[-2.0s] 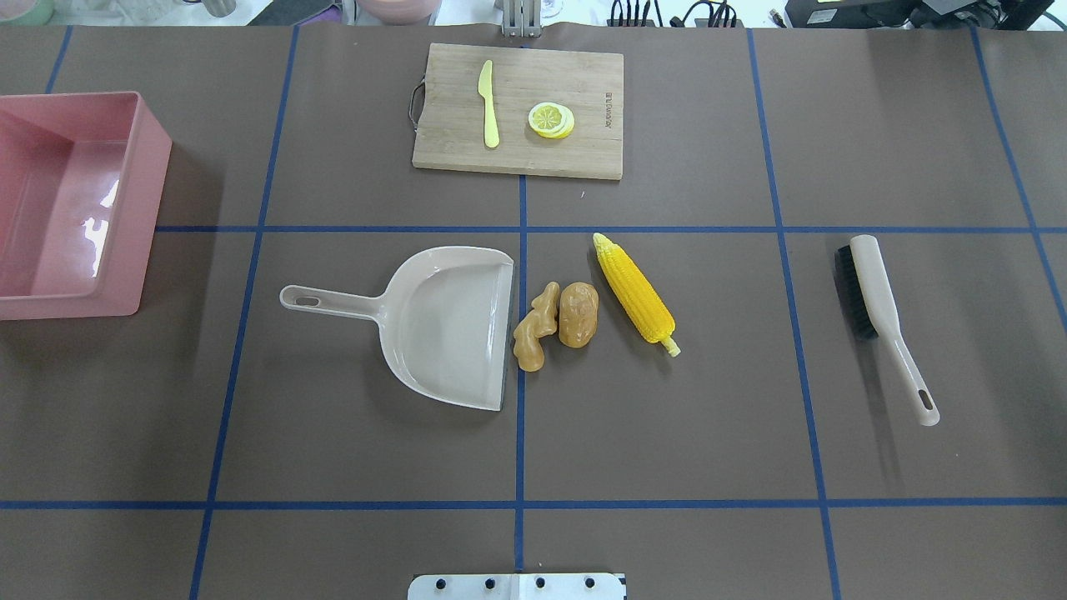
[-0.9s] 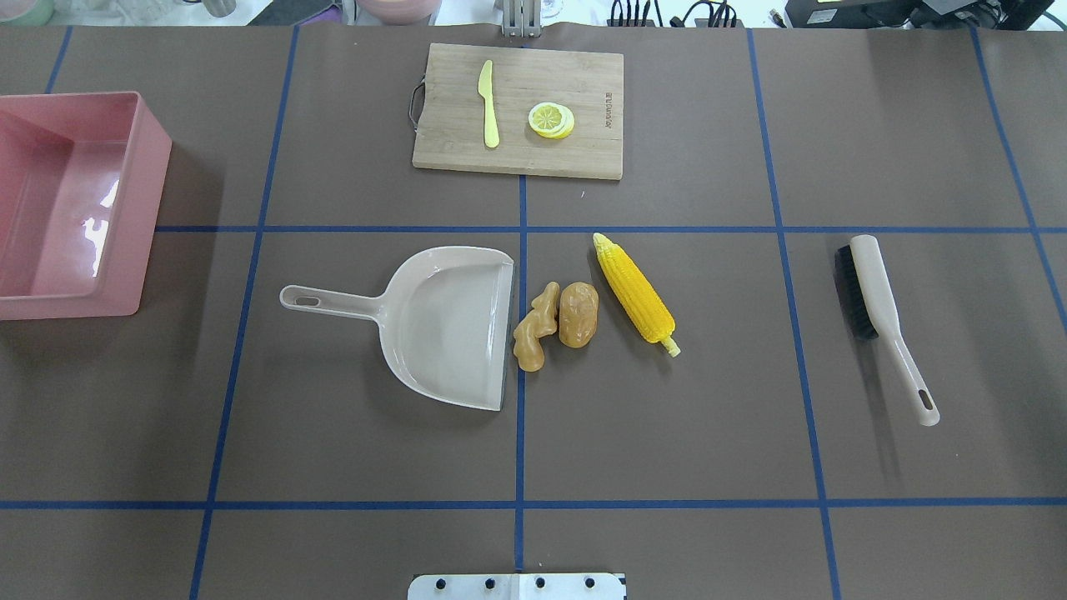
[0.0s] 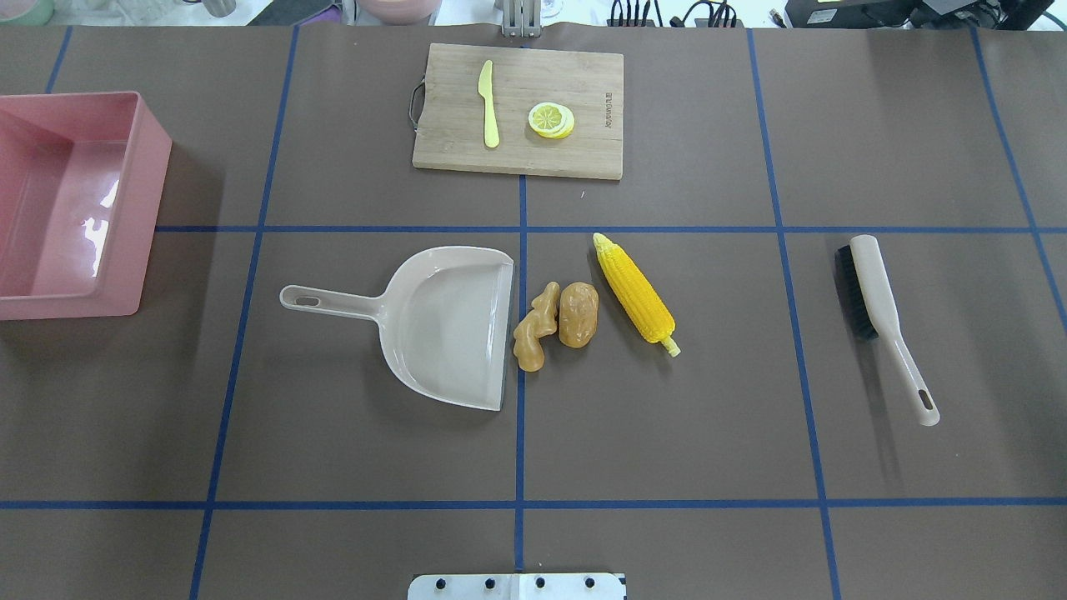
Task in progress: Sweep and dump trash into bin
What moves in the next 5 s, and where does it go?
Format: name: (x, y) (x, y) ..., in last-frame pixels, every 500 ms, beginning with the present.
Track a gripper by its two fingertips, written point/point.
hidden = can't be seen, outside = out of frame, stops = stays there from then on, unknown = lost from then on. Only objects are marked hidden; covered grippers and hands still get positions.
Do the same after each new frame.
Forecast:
beige brush with black bristles: (882, 318) (882, 318) (882, 318) (882, 318) (882, 318) (882, 318) (882, 318) (882, 317) (881, 315) (880, 312) (845, 271)
robot's left gripper: outside outside outside outside outside outside outside outside outside outside (104, 205)/(122, 260)
robot's right gripper: outside outside outside (1062, 249)/outside (937, 312)/(1005, 309) (893, 359)/(958, 351) (880, 375)/(943, 366) (876, 386)/(939, 377) (885, 393)/(928, 387) (896, 390)/(914, 388) (853, 348)/(872, 348)

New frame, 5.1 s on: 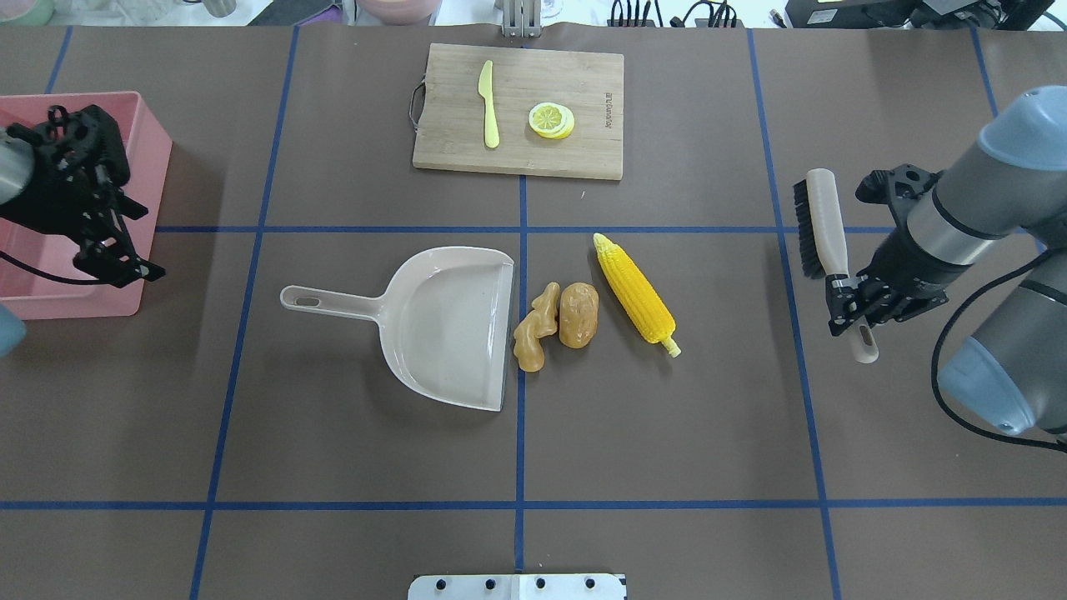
beige brush with black bristles: (832, 257) (809, 237) (769, 260) (727, 287) (701, 312) (693, 327) (684, 333) (649, 323) (618, 325) (581, 331) (542, 341)
yellow corn cob: (635, 293) (635, 293) (635, 293) (635, 293) (640, 291) (643, 288) (636, 288) (609, 290) (581, 292) (545, 293) (509, 296)
brown potato: (577, 315) (577, 315) (577, 315) (577, 315) (577, 315) (577, 315) (577, 315) (573, 315) (547, 313) (507, 311) (465, 307)
ginger root: (535, 327) (535, 327) (535, 327) (535, 327) (535, 327) (535, 327) (535, 327) (533, 327) (513, 332) (482, 347) (453, 363)
robot's left gripper: (142, 215)/(157, 272) (230, 222)/(241, 282) (297, 262)/(301, 325) (309, 270)/(311, 332) (317, 264)/(320, 326) (324, 267)/(326, 328) (330, 282)/(331, 343) stops
robot's right gripper: (833, 331)/(852, 331) (806, 310)/(825, 311) (777, 317)/(796, 318) (731, 353)/(750, 353) (699, 389)/(718, 388) (702, 406)/(720, 404) (688, 408)/(707, 405) (654, 397)/(672, 394) (621, 402)/(640, 400) (575, 403)/(593, 402) (531, 417)/(550, 417)

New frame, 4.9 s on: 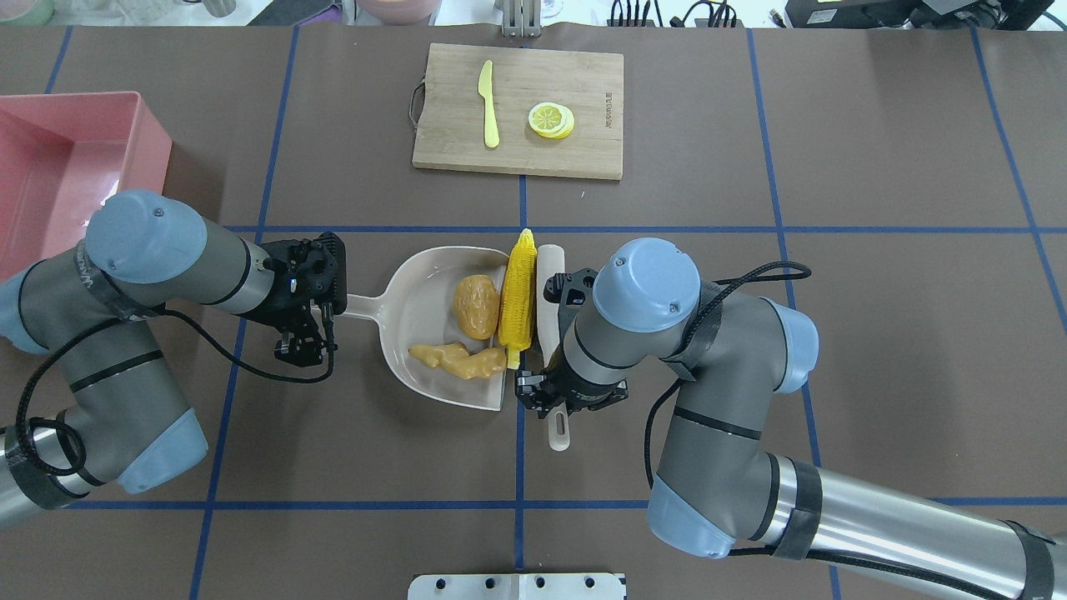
beige dustpan: (422, 323) (416, 326) (415, 326) (415, 325) (415, 324) (415, 321) (412, 304) (377, 273) (332, 237) (280, 203) (128, 196)
beige brush with black bristles: (552, 338) (513, 351) (493, 356) (523, 345) (591, 321) (657, 297) (715, 272) (786, 280) (861, 298) (933, 315) (940, 314)
yellow corn cob: (518, 297) (480, 294) (469, 292) (466, 291) (467, 291) (468, 288) (462, 269) (426, 236) (382, 199) (330, 163) (172, 156)
brown potato: (477, 307) (428, 310) (414, 307) (410, 305) (410, 304) (409, 302) (403, 288) (366, 258) (320, 224) (266, 191) (111, 192)
ginger root: (458, 360) (437, 372) (434, 372) (433, 372) (433, 372) (434, 369) (442, 350) (412, 318) (370, 284) (322, 250) (179, 236)
robot's left gripper: (328, 286)/(329, 345) (328, 287)/(329, 345) (328, 287)/(329, 345) (330, 287)/(331, 344) (329, 290)/(331, 344) (330, 302)/(334, 332) (330, 306)/(332, 328) (325, 290)/(328, 312) (299, 255)/(303, 278) (175, 221)/(181, 244) outside/(9, 253)
robot's right gripper: (542, 413)/(561, 413) (500, 427)/(518, 428) (470, 432)/(488, 434) (477, 447)/(497, 451) (577, 437)/(597, 439) (656, 376)/(676, 374) (720, 348)/(739, 344) (795, 352)/(814, 349) (893, 380)/(912, 376) (948, 390)/(968, 387) (955, 387)/(974, 385)

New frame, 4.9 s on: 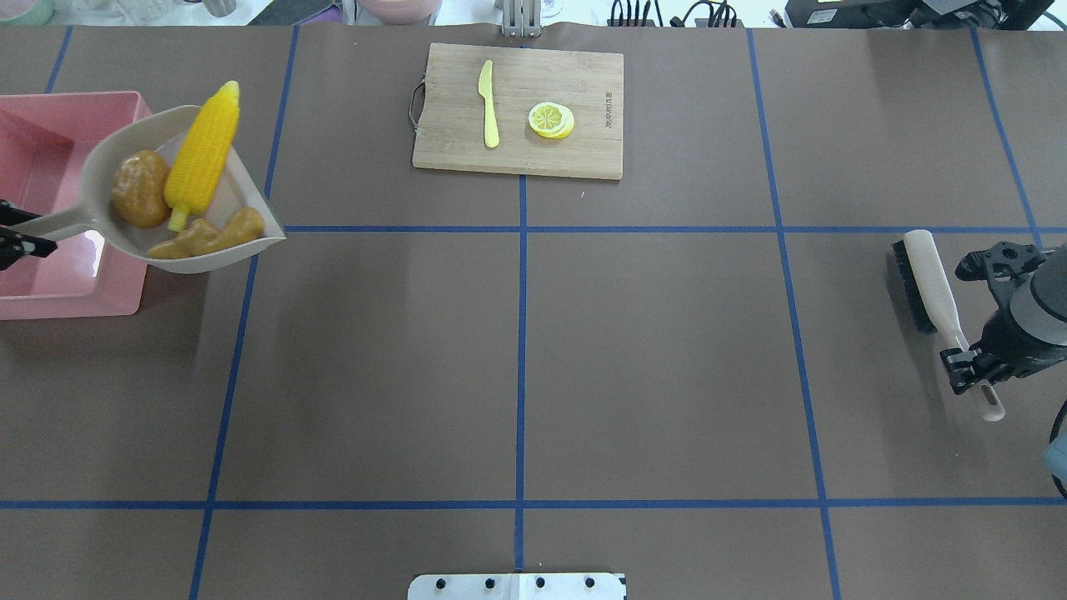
beige dustpan: (157, 193) (43, 203) (3, 226) (5, 248) (3, 230) hidden (10, 147) (88, 181) (217, 250) (333, 304) (381, 307)
yellow corn cob: (203, 153) (77, 164) (12, 175) (16, 180) (102, 229) (102, 239) stops
brown potato: (142, 188) (17, 204) hidden hidden hidden (102, 160) (101, 160) (100, 160) (100, 160) (100, 160) hidden
ginger root: (208, 235) (90, 240) (30, 248) (3, 247) (9, 217) (34, 233) (45, 241) stops
robot's left gripper: (38, 226)/(47, 248) outside outside outside outside outside outside outside (132, 241)/(123, 268) (266, 261)/(258, 284) (297, 268)/(290, 291)
robot's right gripper: (956, 388)/(975, 385) (948, 386)/(970, 384) (932, 377)/(997, 371) (946, 308)/(1014, 308) (1021, 216)/outside outside outside outside outside stops

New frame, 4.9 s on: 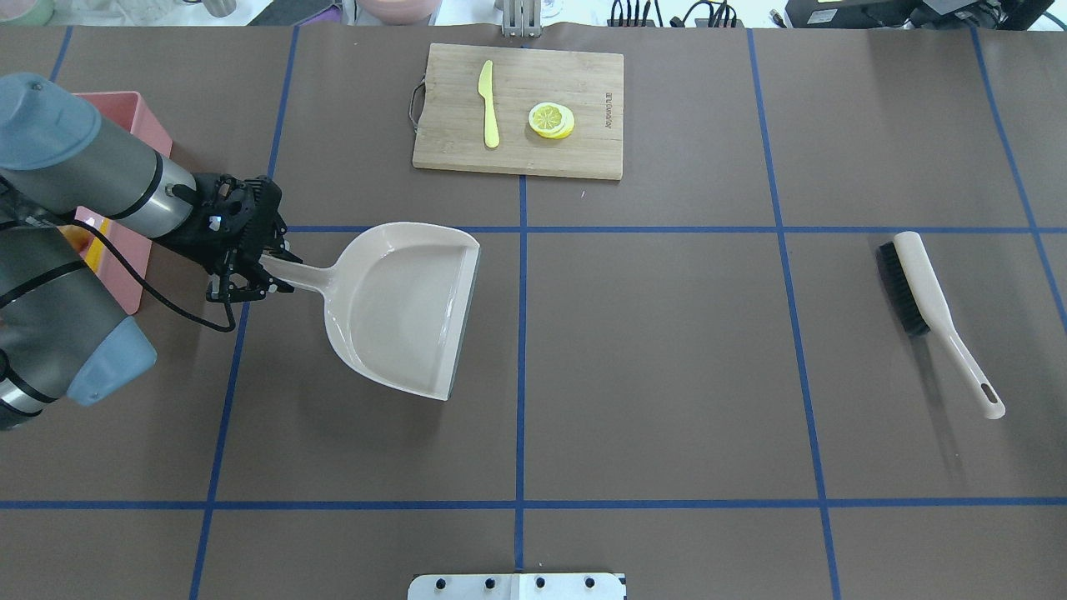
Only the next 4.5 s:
robot's left gripper: (295, 265)/(287, 288) (311, 281)/(305, 305) (317, 281)/(311, 311) (308, 252)/(296, 317) (123, 169)/(135, 235) outside outside outside outside outside

